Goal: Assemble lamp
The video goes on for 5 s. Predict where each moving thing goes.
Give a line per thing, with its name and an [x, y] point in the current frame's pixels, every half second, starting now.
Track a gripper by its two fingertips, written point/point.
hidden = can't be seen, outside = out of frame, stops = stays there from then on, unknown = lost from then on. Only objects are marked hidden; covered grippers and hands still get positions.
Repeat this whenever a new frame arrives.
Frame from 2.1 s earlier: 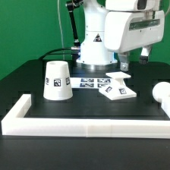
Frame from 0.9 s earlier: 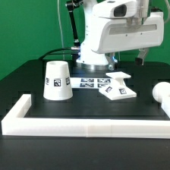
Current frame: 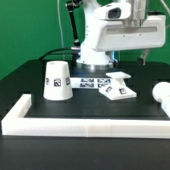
white square lamp base: [118, 87] [118, 87] [118, 87] [118, 87] [118, 87] [117, 88] [118, 89] [127, 96] [136, 103] [137, 104] [139, 104]
gripper: [115, 67]/[139, 65] [115, 69]/[137, 67] [113, 72]/[133, 69] [109, 76]/[129, 73] [109, 80]/[128, 76] [112, 79]/[127, 77] [113, 81]/[129, 78] [121, 87]/[138, 85] [128, 93]/[147, 90] [133, 96]/[153, 93] [131, 94]/[152, 92]

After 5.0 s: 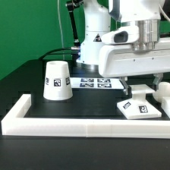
white square lamp base: [139, 104] [145, 107] [153, 112] [155, 114] stops
gripper: [131, 94]/[152, 92] [135, 96]/[157, 94] [144, 102]/[167, 99] [146, 106]/outside [144, 103]/outside [135, 87]/[163, 84] [152, 81]/outside [154, 81]/outside [149, 82]/outside [149, 83]/outside [144, 82]/outside

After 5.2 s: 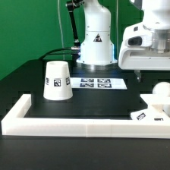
white lamp bulb: [162, 92] [162, 92] [161, 92] [160, 92] [158, 93] [157, 93] [156, 89] [154, 72] [151, 67] [149, 62] [147, 60]
gripper: [144, 82]/outside [150, 79]/outside [149, 84]/outside [148, 88]/outside [147, 92]/outside [145, 94]/[166, 95] [145, 94]/[166, 95] [141, 73]/[163, 72] [140, 73]/[163, 71] [137, 66]/[160, 63] [135, 63]/[160, 60]

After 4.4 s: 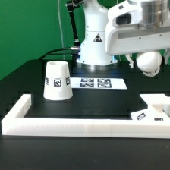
white lamp bulb: [149, 63] [147, 61] [145, 59] [144, 58] [144, 59] [148, 59] [153, 59] [156, 63] [158, 69] [157, 71] [156, 73]
gripper: [137, 69]/[160, 65] [136, 62]/[160, 59] [132, 60]/[155, 58] [132, 60]/[155, 58] [132, 57]/[154, 59] [137, 56]/[160, 58] [140, 57]/[163, 58] [145, 62]/[168, 64] [147, 67]/[168, 68] [149, 70]/outside [148, 73]/outside

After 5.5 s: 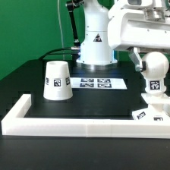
gripper: [146, 71]/[168, 73] [144, 66]/outside [144, 57]/outside [145, 59]/outside [147, 62]/outside [139, 68]/[165, 64] [138, 71]/[163, 68] [142, 70]/[163, 67] [146, 70]/[168, 67] [148, 70]/outside [147, 70]/outside

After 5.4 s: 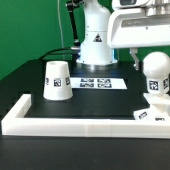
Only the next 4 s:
gripper: [143, 70]/outside [141, 69]/[168, 70] [145, 68]/[168, 71] [149, 68]/[168, 72] [150, 68]/[167, 72] [148, 68]/outside [146, 70]/outside [145, 72]/outside [146, 74]/outside

